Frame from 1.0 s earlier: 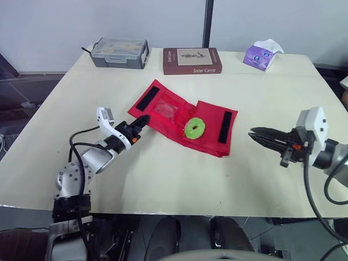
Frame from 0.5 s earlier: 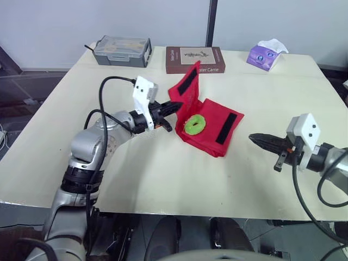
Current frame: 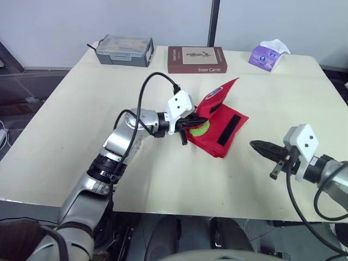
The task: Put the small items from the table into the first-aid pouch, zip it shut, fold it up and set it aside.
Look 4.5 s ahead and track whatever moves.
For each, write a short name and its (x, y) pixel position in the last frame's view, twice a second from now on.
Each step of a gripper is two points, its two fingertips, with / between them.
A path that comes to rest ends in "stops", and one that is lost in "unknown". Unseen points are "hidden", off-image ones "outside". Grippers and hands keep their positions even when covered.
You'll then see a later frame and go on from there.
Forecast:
red first-aid pouch: (216, 121) (221, 124) (224, 126) (222, 126) (222, 128) (222, 128) (220, 126) (231, 127) (287, 131) (307, 136)
green toy donut: (199, 126) hidden hidden (200, 128) (200, 129) (199, 128) (198, 127) (208, 130) (267, 143) (293, 150)
left gripper: (208, 119)/(207, 120) (216, 129)/(212, 140) (221, 118)/(219, 130) (226, 100)/(227, 104) (235, 122)/(234, 124) (214, 125)/(214, 134) (171, 116)/(174, 138) (178, 125)/(185, 150) (199, 123)/(207, 148) (215, 123)/(221, 150)
right gripper: (250, 142)/(250, 144) (272, 150)/(272, 152) (281, 152)/(281, 154) (271, 150)/(271, 152) (260, 155)/(260, 157) (245, 149)/(251, 151) (227, 136)/(243, 137) (233, 135)/(236, 137) (296, 140)/(299, 142) (321, 148)/(323, 150)

